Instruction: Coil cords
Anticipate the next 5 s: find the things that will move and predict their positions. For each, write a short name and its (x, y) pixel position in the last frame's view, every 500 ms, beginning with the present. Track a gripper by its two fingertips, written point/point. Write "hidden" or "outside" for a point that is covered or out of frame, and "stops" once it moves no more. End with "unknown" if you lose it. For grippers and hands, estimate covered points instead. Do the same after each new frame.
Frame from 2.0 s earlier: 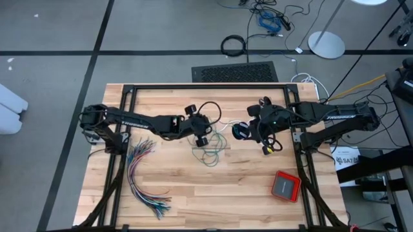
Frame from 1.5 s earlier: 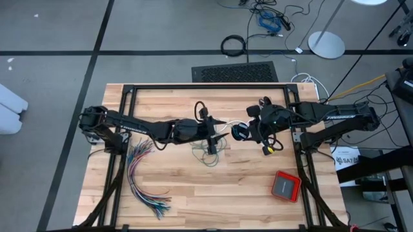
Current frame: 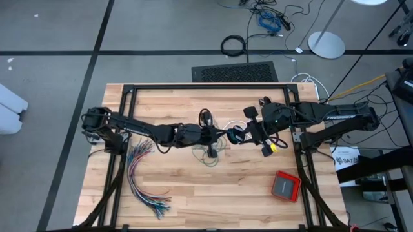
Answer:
black cord spool: (236, 135) (236, 135) (231, 134) (237, 135) (228, 133) (234, 147) (235, 146) (233, 143) stops
robot's left gripper: (227, 132)/(227, 132) (219, 132)/(219, 132) (218, 130)/(218, 130) (216, 118)/(216, 118) (203, 124)/(203, 124) (203, 120)/(206, 127) (204, 129)/(207, 141) (221, 138)/(221, 150) (233, 130)/(235, 143) (233, 132)/(235, 138) (234, 135)/(234, 136)
robot's right gripper: (239, 142)/(238, 138) (241, 137)/(240, 133) (236, 149)/(234, 145) (242, 135)/(241, 131) (234, 144)/(232, 141) (241, 152)/(238, 149) (242, 150)/(239, 146) (239, 145)/(237, 141) stops

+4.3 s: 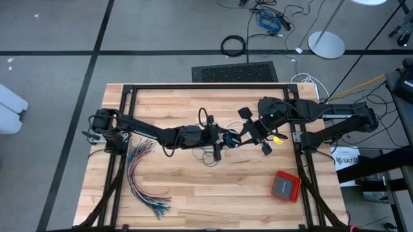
black cord spool: (232, 139) (233, 141) (235, 144) (233, 147) (231, 150) (237, 139) (236, 119) (234, 119) (230, 124) (230, 125) (232, 128)
robot's left gripper: (233, 131)/(235, 139) (233, 132)/(234, 137) (232, 131)/(232, 131) (226, 141)/(226, 141) (216, 125)/(216, 125) (213, 116)/(213, 116) (202, 129)/(203, 130) (205, 128)/(207, 137) (225, 125)/(228, 135) (233, 129)/(235, 138) (233, 135)/(234, 136)
robot's right gripper: (237, 144)/(235, 141) (239, 145)/(237, 141) (243, 150)/(240, 147) (233, 129)/(232, 126) (238, 154)/(235, 151) (245, 144)/(243, 141) (238, 126)/(237, 123) (237, 126)/(236, 122) (233, 132)/(232, 128) stops

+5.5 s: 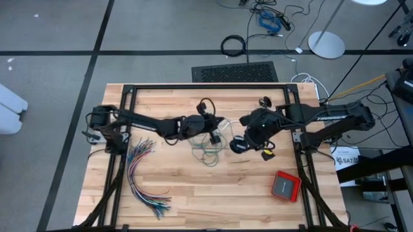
black cord spool: (238, 144) (232, 125) (232, 135) (236, 145) (236, 140) (234, 138) (231, 138) (232, 140) (232, 138) (226, 127) (236, 145)
robot's left gripper: (224, 117)/(224, 118) (218, 134)/(218, 134) (210, 127)/(210, 127) (210, 118)/(211, 120) (211, 122)/(214, 133) (211, 120)/(216, 132) (225, 127)/(229, 140) (227, 130)/(228, 133) (226, 127)/(226, 127) (222, 134)/(222, 134) (213, 115)/(213, 115)
robot's right gripper: (243, 150)/(241, 147) (240, 122)/(240, 118) (234, 141)/(232, 137) (242, 149)/(240, 145) (242, 148)/(240, 145) (239, 144)/(238, 140) (236, 144)/(235, 141) (237, 144)/(235, 141) (240, 139)/(239, 135) (230, 133)/(229, 129) (243, 152)/(241, 148)

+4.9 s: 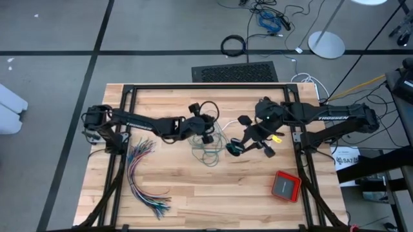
black cord spool: (235, 148) (239, 135) (237, 122) (237, 117) (236, 115) (232, 115) (230, 117) (230, 121) (235, 123) (242, 120) (243, 126)
robot's left gripper: (214, 117)/(214, 117) (212, 116)/(212, 116) (207, 122)/(209, 126) (218, 124)/(221, 136) (230, 130)/(232, 139) (231, 119)/(234, 127) (228, 115)/(232, 123) (229, 117)/(231, 122) (227, 114)/(227, 115) (226, 127)/(227, 127) (220, 119)/(220, 119)
robot's right gripper: (241, 153)/(239, 149) (243, 141)/(242, 138) (240, 128)/(239, 125) (240, 123)/(240, 120) (238, 120)/(238, 116) (235, 121)/(234, 118) (233, 124)/(232, 120) (233, 126)/(232, 122) (240, 138)/(239, 134) (237, 115)/(238, 111) (239, 141)/(237, 137)

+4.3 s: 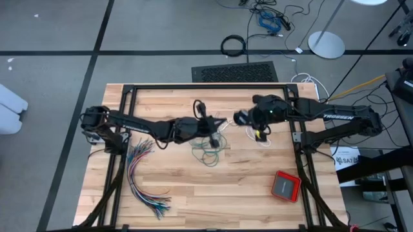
black cord spool: (241, 118) (242, 123) (243, 129) (243, 131) (240, 130) (237, 129) (236, 126) (236, 121) (236, 121) (235, 141) (242, 128)
robot's left gripper: (227, 119)/(227, 120) (223, 127)/(223, 127) (217, 111)/(217, 111) (212, 116)/(212, 117) (208, 121)/(211, 131) (222, 116)/(228, 129) (224, 117)/(228, 126) (225, 122)/(226, 124) (227, 133)/(227, 133) (217, 116)/(217, 116) (213, 111)/(213, 112)
robot's right gripper: (243, 125)/(243, 121) (234, 129)/(233, 125) (247, 146)/(245, 143) (247, 132)/(246, 128) (245, 125)/(245, 122) (241, 130)/(240, 127) (239, 135)/(238, 131) (240, 135)/(239, 131) (236, 122)/(235, 118) (241, 145)/(239, 142) (246, 134)/(244, 131)

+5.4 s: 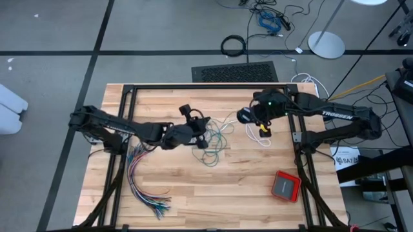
black cord spool: (245, 115) (241, 105) (239, 102) (241, 102) (237, 110) (235, 117) (234, 118) (233, 118) (236, 116) (240, 112) (233, 117)
robot's left gripper: (210, 117)/(210, 117) (202, 130)/(202, 130) (205, 137)/(206, 139) (214, 132)/(218, 145) (226, 119)/(231, 130) (223, 120)/(226, 129) (229, 114)/(233, 123) (233, 119)/(235, 124) (229, 114)/(229, 114) (220, 119)/(220, 120) (210, 116)/(210, 116)
robot's right gripper: (246, 122)/(246, 118) (242, 109)/(242, 105) (240, 109)/(240, 105) (243, 109)/(243, 105) (239, 117)/(239, 113) (238, 123)/(237, 119) (238, 124)/(237, 120) (236, 124)/(235, 120) (240, 134)/(238, 130) (241, 119)/(241, 115) (236, 126)/(235, 122)

